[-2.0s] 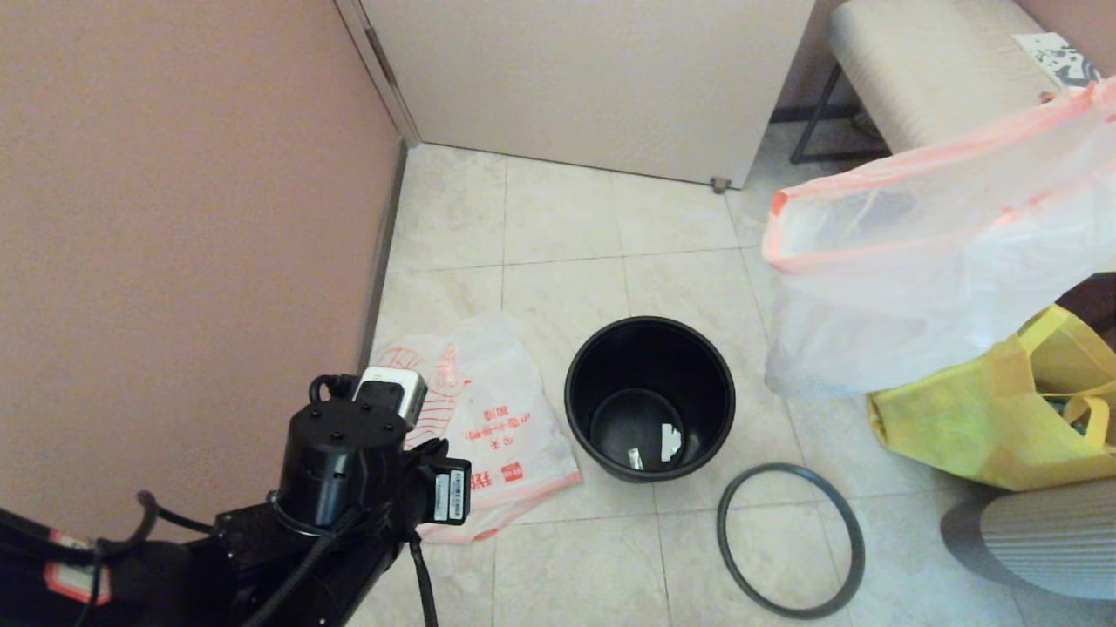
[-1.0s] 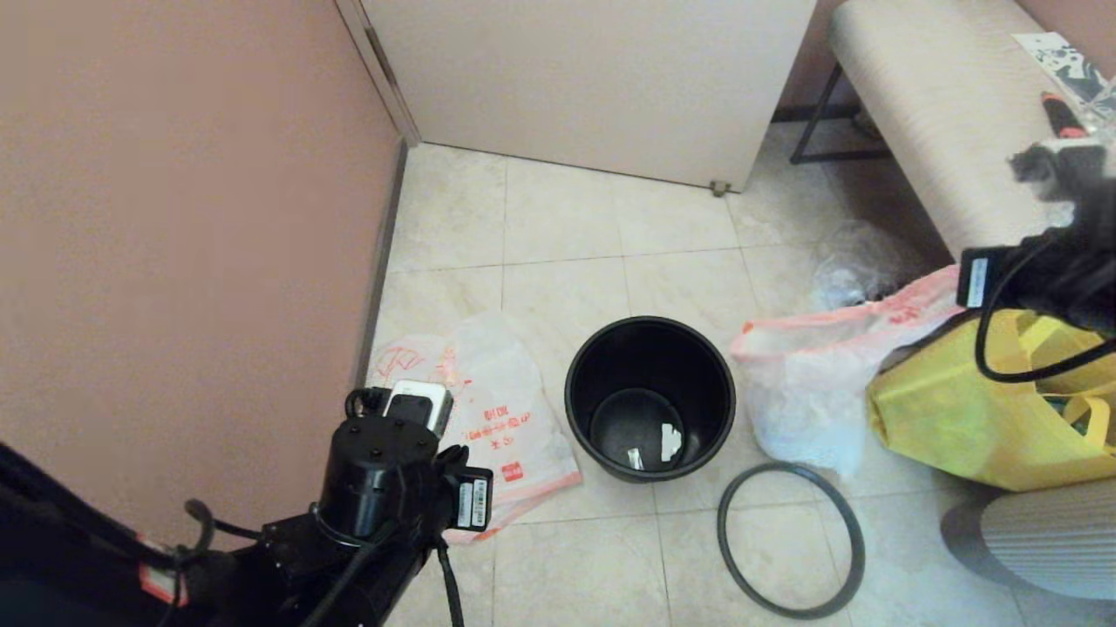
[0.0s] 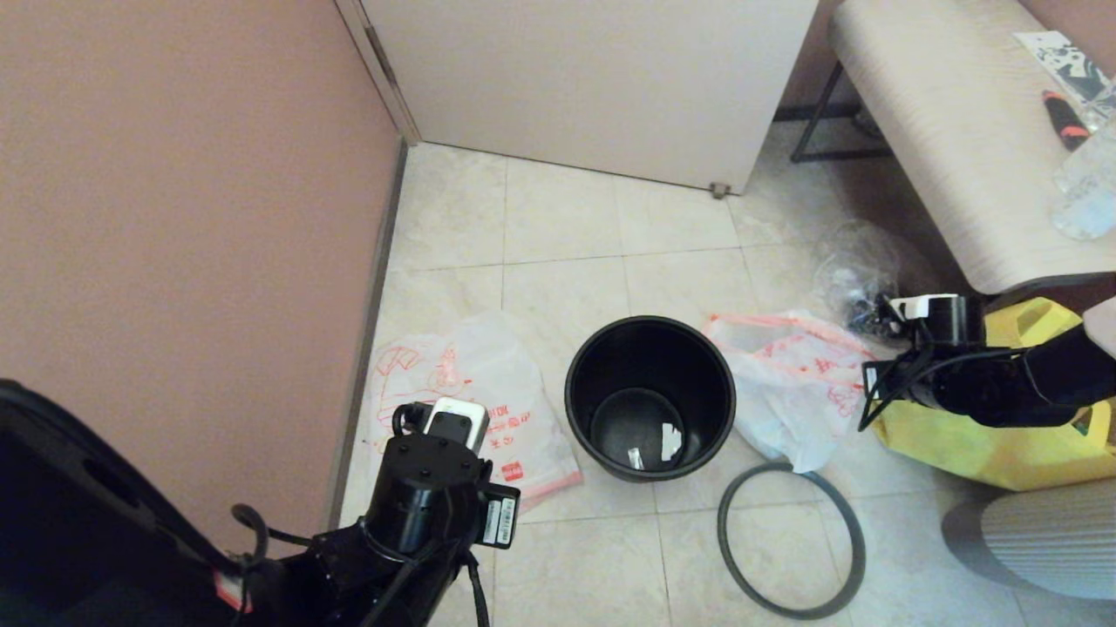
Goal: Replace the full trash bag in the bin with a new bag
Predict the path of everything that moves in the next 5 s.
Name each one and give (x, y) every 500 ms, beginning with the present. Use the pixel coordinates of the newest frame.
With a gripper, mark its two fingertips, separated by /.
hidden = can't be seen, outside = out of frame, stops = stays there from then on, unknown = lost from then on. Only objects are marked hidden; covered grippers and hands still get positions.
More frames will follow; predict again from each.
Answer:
robot's left gripper: (483, 466)/(484, 466) (473, 472)/(474, 473) (475, 468)/(477, 468) (450, 466)/(451, 467) (407, 458)/(409, 458) (386, 443)/(387, 443) (381, 430)/(382, 430) (380, 424)/(381, 423) (383, 413)/(384, 413) (394, 426)/(395, 425) (449, 459)/(449, 460)
robot's right gripper: (875, 372)/(911, 371) (846, 363)/(902, 375) (848, 351)/(897, 363) (895, 373)/(896, 373) (927, 400)/(928, 400) (1062, 420)/(1065, 420) outside outside outside outside outside

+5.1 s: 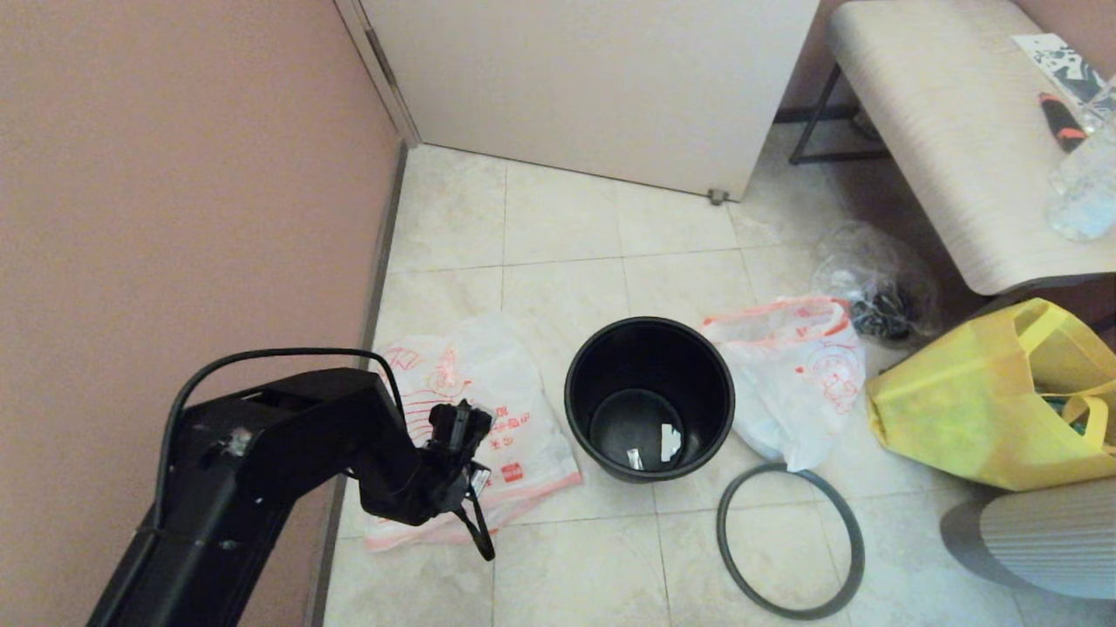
empty white plastic bag with red print: (467, 432) (467, 432) (467, 432) (467, 431) (461, 416) (453, 408) (453, 418) (448, 434) (447, 436) (446, 439) (459, 418)
robot's left gripper: (456, 462)/(457, 463) (470, 468)/(496, 487) (479, 479)/(514, 510) (486, 467)/(522, 501) (486, 445)/(521, 471) (500, 458)/(501, 458) (491, 461)/(492, 461) (468, 462)/(469, 462) (444, 442)/(445, 443) (445, 397)/(446, 398) (435, 391)/(437, 391)

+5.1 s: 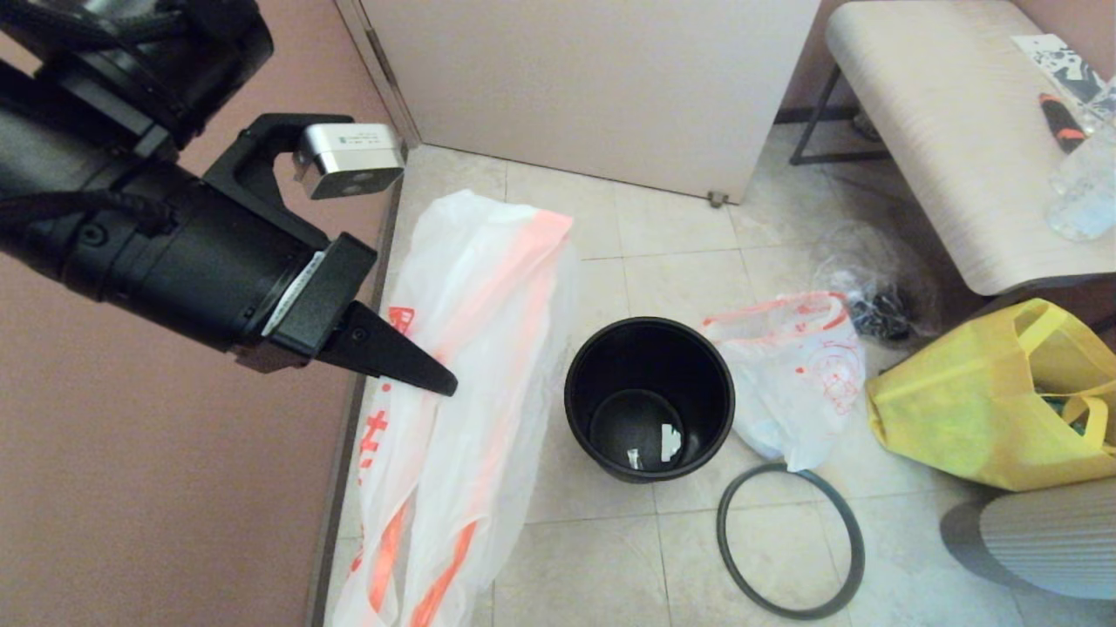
empty white plastic bag with red print: (460, 415) (552, 370) (584, 359) (612, 350) (634, 367) (646, 387) (646, 404) (637, 418) (622, 430) (606, 443) (592, 454)
robot's left gripper: (450, 389)/(451, 389) (543, 339)/(544, 339) (608, 323)/(609, 323) (619, 312)/(620, 312) (640, 328)/(641, 328) (660, 327)/(661, 327) (652, 368)/(653, 368) (616, 412)/(617, 412) (601, 420)/(602, 420) (589, 420)/(590, 420) (592, 395)/(593, 396)
robot's right gripper: outside outside outside outside outside outside (990, 370)/(991, 370) (775, 198)/(776, 198) (699, 305)/(699, 305) (675, 352)/(676, 352) (650, 387)/(651, 388)

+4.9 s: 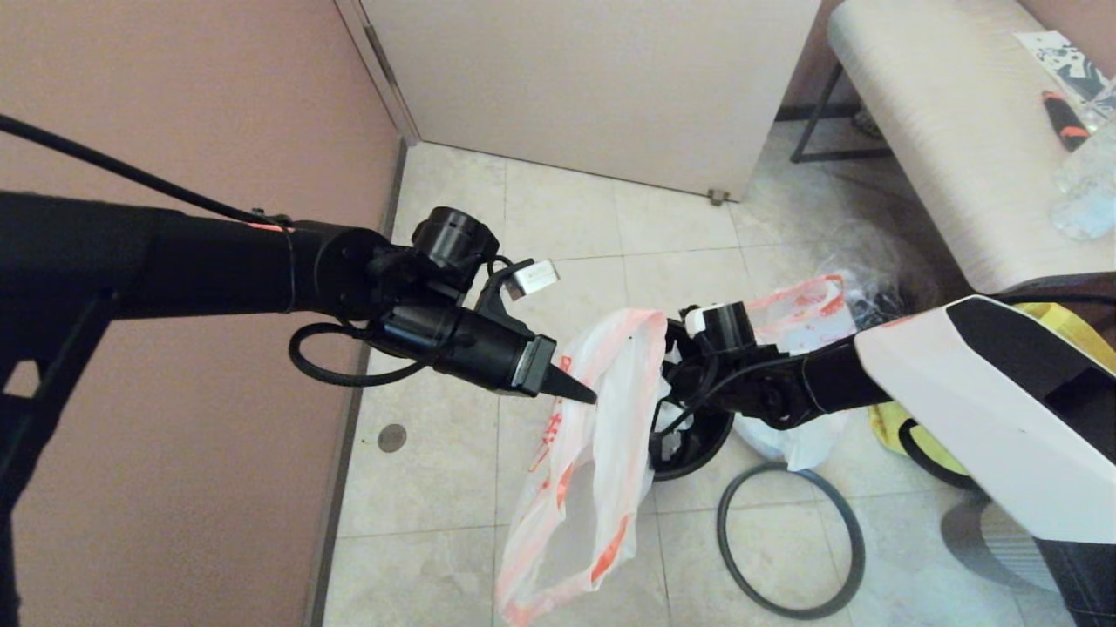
empty white plastic bag with red print: (591, 455) (598, 452) (610, 448) (616, 435) (617, 435) (616, 435) (615, 431) (613, 413) (619, 398) (639, 387) (648, 381)
robot's left gripper: (590, 400)/(591, 400) (601, 384)/(601, 384) (592, 383)/(592, 383) (589, 370)/(590, 370) (598, 378)/(599, 378) (599, 375)/(600, 375) (599, 372)/(600, 372) (603, 362)/(604, 362) (601, 299)/(602, 299) (607, 309)/(608, 309) (599, 290)/(624, 293)
robot's right gripper: (650, 383)/(651, 383) (661, 407)/(662, 407) (694, 405)/(695, 406) (710, 372)/(711, 372) (666, 341)/(710, 348) (632, 342)/(697, 352) (627, 362)/(674, 366) (651, 371)/(653, 371) (713, 353)/(714, 353) (750, 348)/(751, 348) (743, 317)/(744, 317)

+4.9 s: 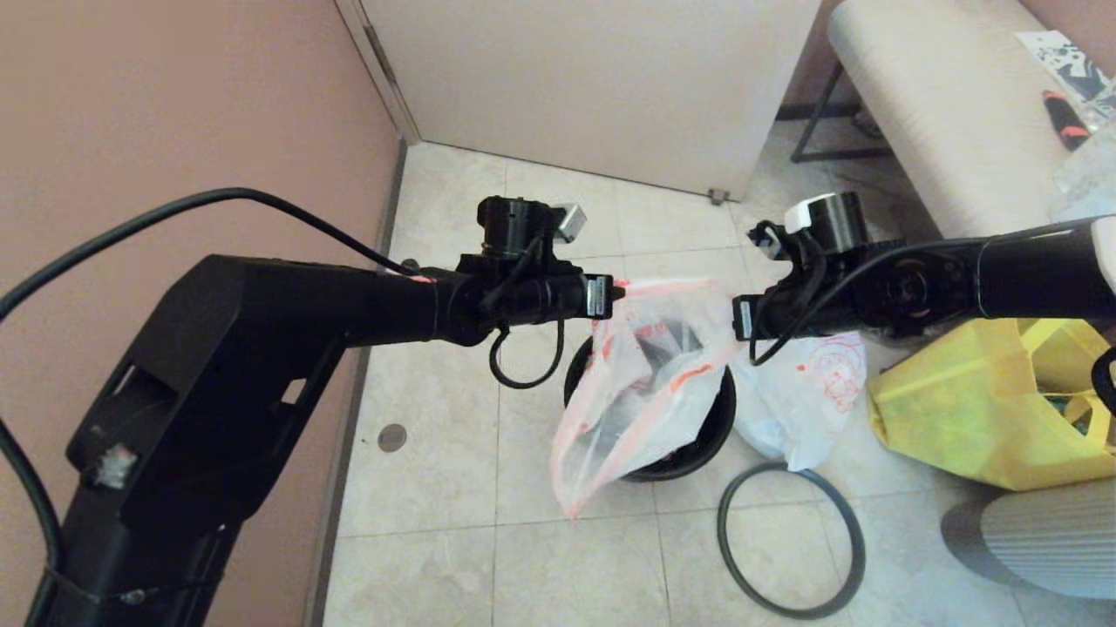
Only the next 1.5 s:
robot's left gripper: (607, 292)/(622, 294) (564, 300)/(609, 306) (529, 427)/(590, 447) (540, 449)/(608, 475)

